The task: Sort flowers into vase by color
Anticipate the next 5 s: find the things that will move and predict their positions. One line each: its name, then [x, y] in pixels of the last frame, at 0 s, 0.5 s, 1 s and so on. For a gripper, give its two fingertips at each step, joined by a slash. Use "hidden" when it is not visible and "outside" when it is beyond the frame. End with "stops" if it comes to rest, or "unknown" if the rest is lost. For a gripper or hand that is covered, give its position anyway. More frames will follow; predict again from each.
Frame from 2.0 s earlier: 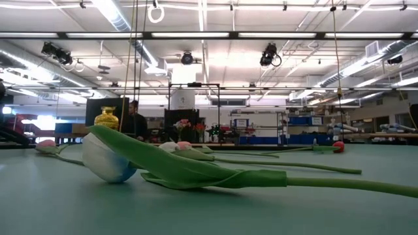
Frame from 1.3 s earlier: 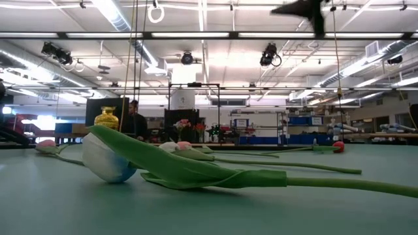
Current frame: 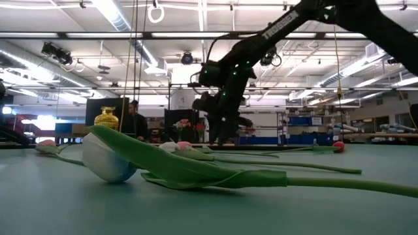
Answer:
pink tulip with green stem: [214, 150] [214, 150] [214, 150] [231, 147] [230, 153] [230, 153] [224, 133] [217, 103] hidden hidden hidden
robot's right gripper: [212, 144]/[220, 146] [216, 147]/[224, 149] [228, 157]/[231, 157] [250, 148]/[251, 148] [241, 157]/[251, 158] [226, 157]/[234, 157] [229, 155]/[229, 155] [223, 59]/[223, 59] outside outside outside

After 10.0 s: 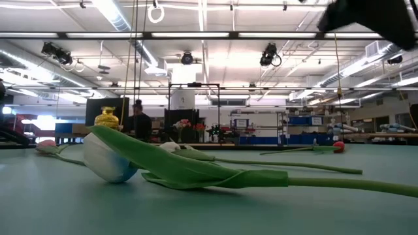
robot's right gripper: outside outside outside outside outside [404, 99]/[379, 103] [228, 29]/[238, 47] [185, 47]/[192, 67] [133, 33]/[143, 54] [164, 18]/[175, 35] [181, 27]/[192, 42]

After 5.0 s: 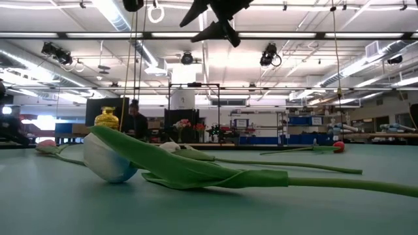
pink tulip with green stem: [55, 151] [55, 151] [55, 151] [55, 151] [55, 151] [52, 153] [100, 122] [169, 65] [191, 27] [201, 7] [203, 3]
robot's left gripper: outside outside [69, 79]/[90, 74] [59, 116]/[84, 115] [47, 160]/[73, 157] [48, 159]/[55, 159] [109, 127]/[111, 126] [189, 47]/[189, 46] [206, 12]/[206, 11] outside outside
robot's right gripper: [181, 27]/[192, 42] [185, 32]/[194, 47] [198, 48]/[206, 61] [207, 55]/[213, 67] [217, 63]/[223, 74] [219, 65]/[224, 75] [215, 58]/[221, 70] [209, 29]/[214, 45] outside/[217, 10] outside outside

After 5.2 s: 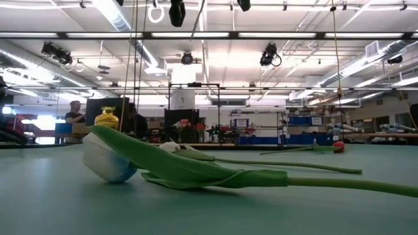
pink tulip with green stem: [203, 3] [218, 3] [263, 27] [323, 21] hidden hidden hidden hidden hidden hidden hidden

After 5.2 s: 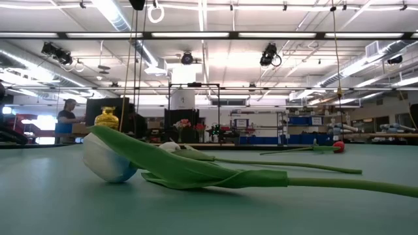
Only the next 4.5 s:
pink tulip with green stem: hidden hidden hidden hidden hidden hidden hidden hidden [281, 31] [268, 39]
robot's right gripper: outside outside outside outside outside outside outside outside outside outside/[268, 12]

